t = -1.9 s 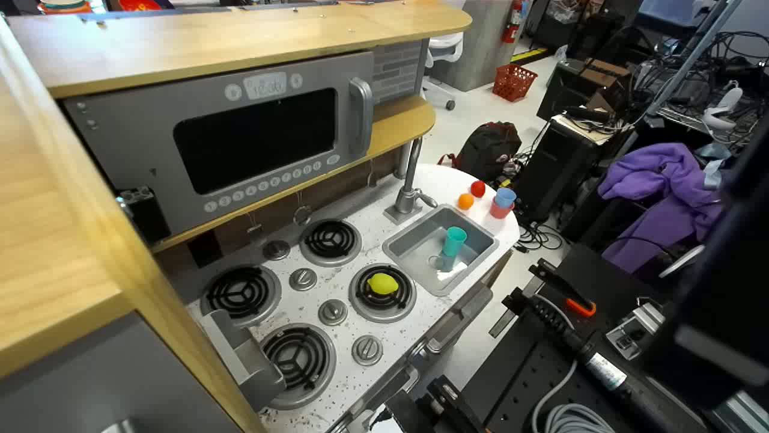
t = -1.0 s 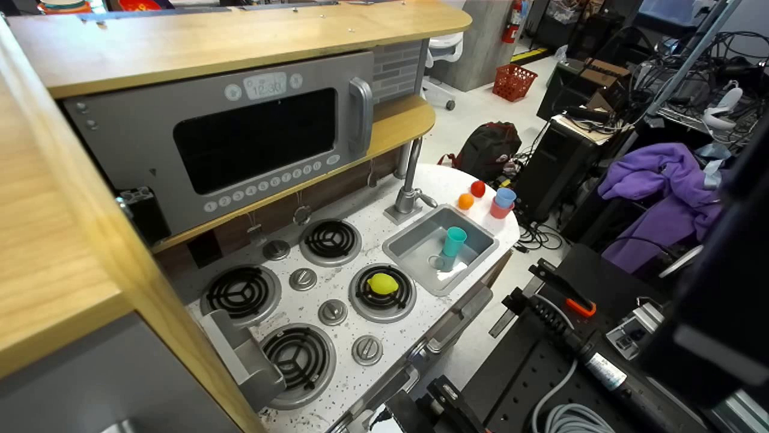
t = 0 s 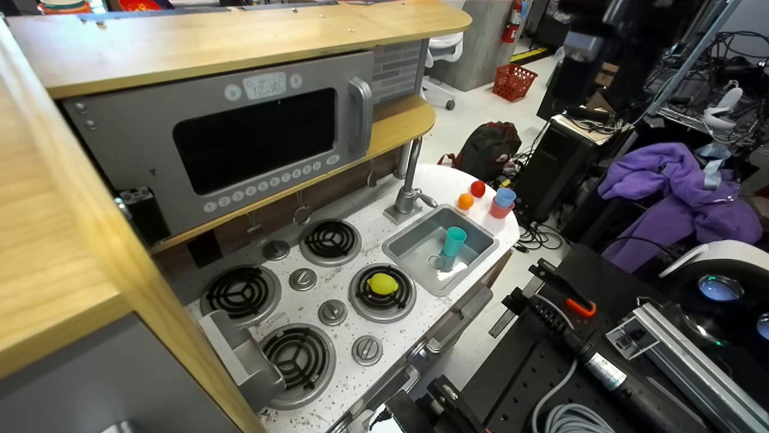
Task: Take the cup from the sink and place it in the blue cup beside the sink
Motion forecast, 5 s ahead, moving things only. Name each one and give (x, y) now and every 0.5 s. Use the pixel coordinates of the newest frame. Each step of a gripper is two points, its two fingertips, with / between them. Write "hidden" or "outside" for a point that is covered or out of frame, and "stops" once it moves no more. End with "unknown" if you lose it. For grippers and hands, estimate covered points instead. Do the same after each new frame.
gripper: (621, 94)/(570, 100) (561, 83)/(514, 91) (549, 102)/(511, 114) (543, 124)/(511, 137) (514, 151)/(484, 166) (499, 175)/(472, 192) (486, 192)/(462, 211) (475, 209)/(453, 229) (466, 222)/(446, 243) (459, 224)/(440, 246) (458, 227)/(438, 248)

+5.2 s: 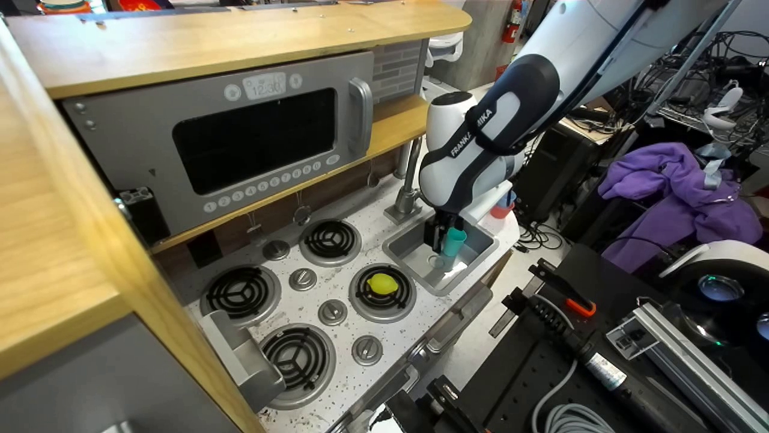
teal plastic cup: (454, 242) (454, 242) (452, 240) (452, 236) (468, 212) (490, 175) (513, 156) (524, 161) (516, 174) (510, 180) (509, 182)
gripper: (458, 229)/(438, 250) (458, 234)/(439, 255) (451, 238)/(441, 248) (447, 235)/(446, 236) (464, 213)/(464, 213) (486, 167)/(485, 168) (514, 146)/(513, 147) (520, 156)/(519, 156) (512, 169)/(511, 169) (506, 175)/(505, 175) (503, 176)/(502, 176)

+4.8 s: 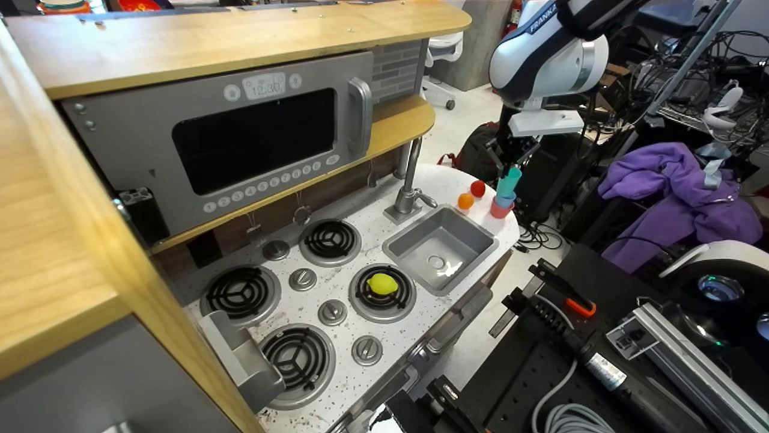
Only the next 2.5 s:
gripper: (504, 176)/(503, 176) (507, 176)/(499, 177) (516, 171)/(489, 173) (520, 167)/(486, 170) (523, 155)/(489, 158) (573, 134)/(545, 145)

